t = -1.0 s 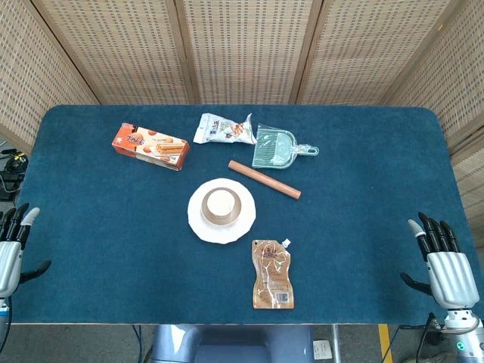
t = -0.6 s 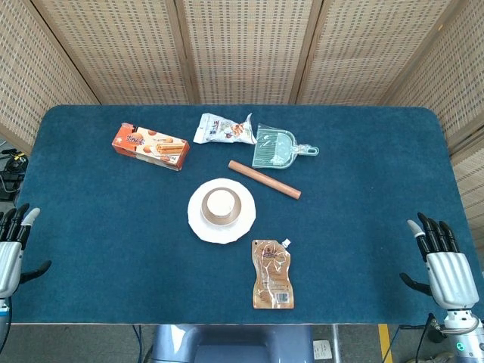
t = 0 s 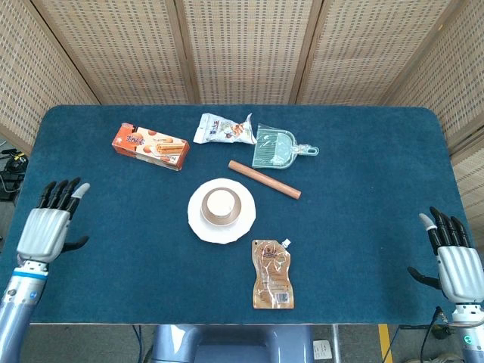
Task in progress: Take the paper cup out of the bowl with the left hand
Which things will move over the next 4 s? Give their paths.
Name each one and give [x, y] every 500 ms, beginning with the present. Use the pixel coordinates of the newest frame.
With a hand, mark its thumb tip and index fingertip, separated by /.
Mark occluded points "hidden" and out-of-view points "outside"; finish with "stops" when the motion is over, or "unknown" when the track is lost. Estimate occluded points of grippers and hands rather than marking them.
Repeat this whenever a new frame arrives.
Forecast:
white paper cup: [221, 205] [221, 205] [221, 205] [221, 204] [220, 201] [180, 187] [140, 202] [135, 207] [135, 207]
left robot hand: [88, 237]/[88, 185] [163, 216]/[181, 174] [200, 213]/[219, 175] [211, 215]/[229, 182] [217, 212]/[231, 182] [174, 202]/[188, 167] [136, 216]/[146, 183] [132, 223]/[144, 185] [113, 220]/[119, 169]
right robot hand: [408, 268]/[420, 214] [420, 263]/[437, 209] [430, 259]/[452, 206] [433, 258]/[456, 205] [435, 257]/[459, 203] [436, 257]/[461, 204] [427, 259]/[448, 206] [423, 260]/[443, 207] [420, 262]/[439, 208]

